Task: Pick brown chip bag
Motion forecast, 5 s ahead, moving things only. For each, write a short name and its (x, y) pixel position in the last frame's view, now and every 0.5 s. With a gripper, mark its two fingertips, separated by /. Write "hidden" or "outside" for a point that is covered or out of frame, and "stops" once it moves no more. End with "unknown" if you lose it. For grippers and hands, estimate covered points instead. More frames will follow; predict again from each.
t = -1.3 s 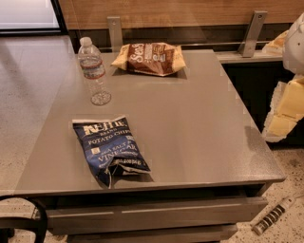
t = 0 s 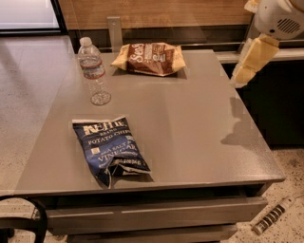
robot gripper with yellow fingers: (237, 84)/(246, 7) (213, 75)/(225, 3) (192, 69)/(204, 8) (187, 70)/(199, 10) (174, 71)/(185, 18) (165, 75)/(174, 27) (160, 76)/(166, 33) (157, 75)/(164, 33) (155, 73)/(162, 30) (151, 74)/(158, 35) (147, 79)/(153, 43)

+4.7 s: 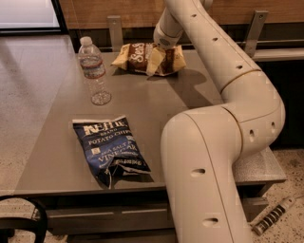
brown chip bag: (149, 59) (149, 59) (148, 60) (148, 58) (148, 58) (148, 58) (148, 58) (148, 58) (148, 58) (149, 55) (152, 51)
robot gripper with yellow fingers: (150, 75)/(156, 37) (147, 78)/(153, 45) (146, 75)/(152, 51) (147, 71)/(151, 55) (147, 71)/(151, 55) (147, 71)/(151, 55) (147, 71)/(151, 55) (147, 71)/(151, 55) (147, 71)/(151, 55) (149, 66)/(152, 50) (152, 57)/(155, 42)

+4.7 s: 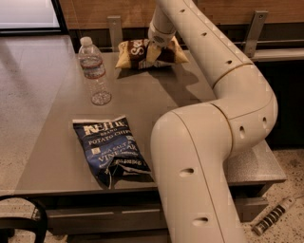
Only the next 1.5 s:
brown chip bag: (151, 54) (153, 49) (155, 42) (156, 37)
robot gripper with yellow fingers: (150, 62)/(153, 47) (153, 55)/(155, 40) (154, 47)/(157, 33) (155, 42)/(158, 28)

